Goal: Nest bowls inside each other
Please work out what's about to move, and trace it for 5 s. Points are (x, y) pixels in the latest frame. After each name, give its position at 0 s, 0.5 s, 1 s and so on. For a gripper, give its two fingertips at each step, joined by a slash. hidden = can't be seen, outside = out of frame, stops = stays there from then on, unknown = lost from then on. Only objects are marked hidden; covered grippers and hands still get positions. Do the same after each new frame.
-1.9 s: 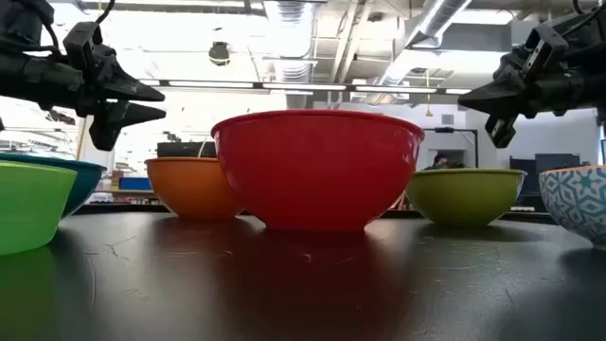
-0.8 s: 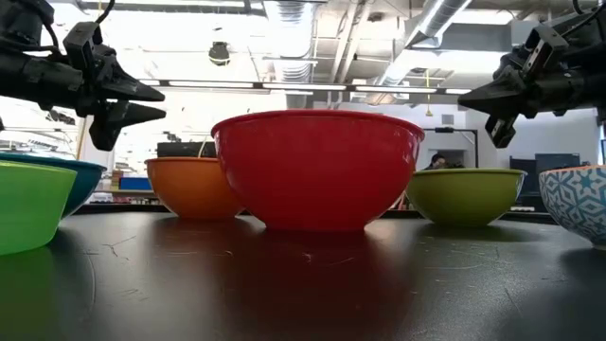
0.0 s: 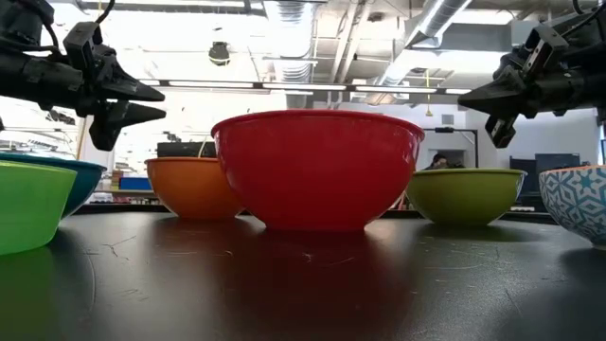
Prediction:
large red bowl: (317, 168) (317, 168) (317, 168) (317, 168) (317, 168) (317, 168) (317, 168) (322, 167) (330, 166) stops
orange bowl: (205, 187) (205, 187) (205, 187) (205, 187) (205, 187) (205, 187) (206, 186) (211, 181) (257, 158) (294, 133) (320, 103)
robot's left gripper: (161, 110)/(160, 96) (162, 110)/(161, 95) (159, 111)/(161, 92) (159, 79)/(161, 69) (161, 108)/(164, 107) (159, 106)/(170, 101) (157, 109)/(168, 104) (154, 113)/(165, 106) (152, 114)/(163, 108) (152, 114)/(162, 108) (181, 114)/(191, 107)
robot's right gripper: (456, 101)/(455, 104) (456, 101)/(455, 104) (452, 104)/(451, 106) (441, 45)/(440, 48) (335, 47)/(336, 52) (263, 115)/(275, 130) (254, 164)/(271, 174) (259, 180)/(261, 181) (269, 145)/(270, 146) (346, 87)/(347, 88) (366, 75)/(368, 76)

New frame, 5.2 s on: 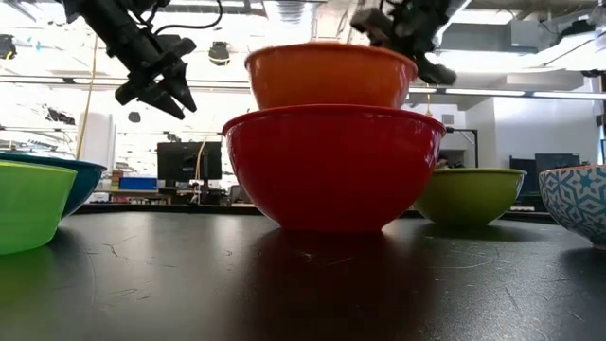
orange bowl: (330, 91) (331, 130) hidden hidden hidden hidden hidden hidden hidden hidden hidden
olive green bowl: (464, 195) (464, 195) (464, 195) (464, 195) (464, 195) (464, 195) (464, 195) (459, 195) (424, 157) (359, 102) hidden
robot's right gripper: (378, 106)/(380, 107) (381, 136)/(383, 137) (376, 158)/(379, 159) (372, 154)/(383, 159) (389, 126)/(404, 131) (453, 123)/(467, 124) (482, 174)/(506, 174) (490, 191)/(500, 192) (463, 147)/(464, 147) (404, 79)/(405, 80) (363, 111)/(365, 112)

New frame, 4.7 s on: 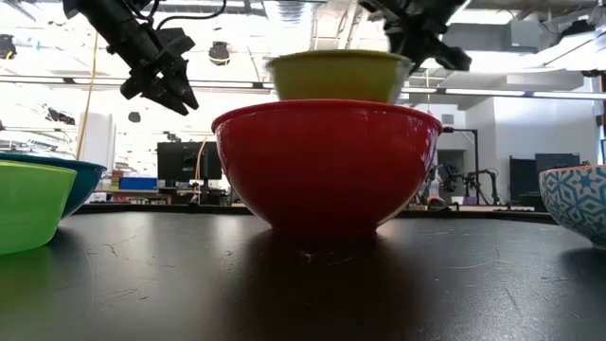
teal bowl: (30, 189) (30, 189) (30, 189) (30, 189) (30, 189) (30, 189) (30, 189) (30, 189) (36, 190) (102, 147) (202, 93)
robot's left gripper: (188, 111)/(197, 106) (189, 112)/(197, 106) (189, 113)/(197, 107) (188, 113)/(197, 106) (189, 112)/(199, 105) (181, 115)/(184, 104) (131, 129)/(119, 118) (111, 166)/(96, 158) (94, 196)/(81, 192) (122, 158)/(122, 158) (217, 71)/(217, 71)
robot's right gripper: (382, 87)/(383, 88) (361, 130)/(362, 131) (361, 149)/(365, 150) (356, 136)/(377, 146) (344, 85)/(363, 99) (286, 13)/(302, 43) outside/(238, 10) outside/(258, 22) (297, 2)/(302, 39) outside outside/(340, 13)

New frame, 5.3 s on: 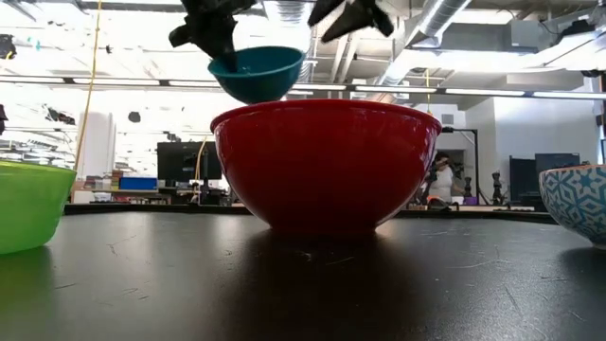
teal bowl: (258, 75) (275, 78) (289, 78) (322, 90) (320, 92) hidden hidden hidden hidden hidden hidden
robot's left gripper: (236, 73)/(237, 73) (254, 77)/(254, 77) (255, 76)/(259, 73) (222, 48)/(230, 44) (216, 53)/(222, 43) (212, 83)/(216, 68) stops
robot's right gripper: (309, 25)/(323, 40) (301, 71)/(316, 81) (318, 79)/(319, 80) (361, 91)/(362, 91) (343, 94)/(344, 95) (338, 132)/(339, 133) (338, 141)/(339, 142) (342, 144)/(343, 144) (342, 163)/(342, 163) (339, 162)/(347, 165) (350, 128)/(360, 134)

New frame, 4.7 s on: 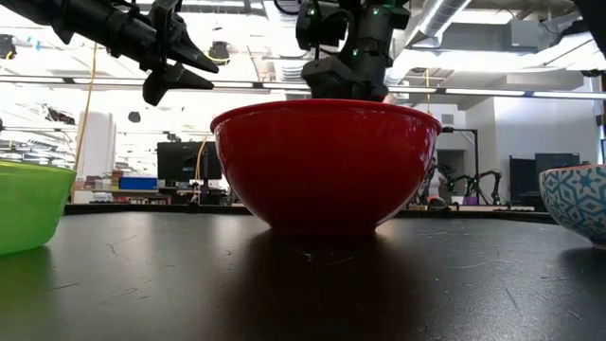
blue and white patterned bowl: (602, 206) (602, 206) (602, 206) (602, 206) (602, 206) (602, 206) (599, 196) (493, 104) (360, 56) (317, 111) hidden
robot's left gripper: (212, 83)/(216, 69) (212, 82)/(216, 68) (173, 102)/(171, 82) (158, 108)/(154, 87) (158, 110)/(162, 88) (158, 111)/(163, 89) (152, 110)/(156, 88) (150, 108)/(150, 85) (152, 113)/(148, 93) (137, 125)/(132, 107) (133, 124)/(129, 105)
robot's right gripper: (342, 157)/(353, 161) (354, 107)/(365, 113) (422, 12)/(426, 28) outside (591, 112)/(595, 122) outside outside (535, 63)/(536, 64) (354, 80)/(355, 80) (333, 153)/(333, 153) (338, 170)/(341, 171)

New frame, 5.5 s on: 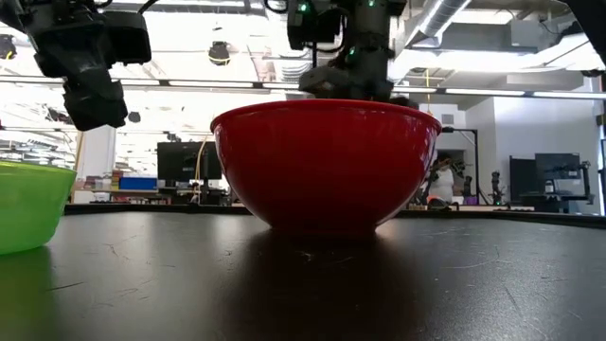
translucent lime green bowl: (6, 207) (6, 207) (6, 207) (2, 201) (93, 69) (177, 29) (198, 31) (215, 35) (261, 52) (299, 88) (307, 116)
robot's left gripper: (122, 120)/(116, 98) (47, 128)/(22, 100) (38, 181)/(8, 161) (14, 225)/outside (106, 109)/(106, 109) (199, 52)/(199, 52) (200, 58)/(200, 58) (210, 53)/(210, 53) (225, 52)/(225, 52) (218, 13)/outside (158, 11)/outside
robot's right gripper: (353, 164)/(371, 166) (326, 98)/(346, 107) (320, 45)/(340, 63) (327, 25)/(348, 45) outside/(296, 23) outside/(269, 23) (246, 5)/(271, 27) (253, 22)/(277, 40) (281, 48)/(282, 49) (332, 81)/(332, 81) (339, 121)/(339, 121)

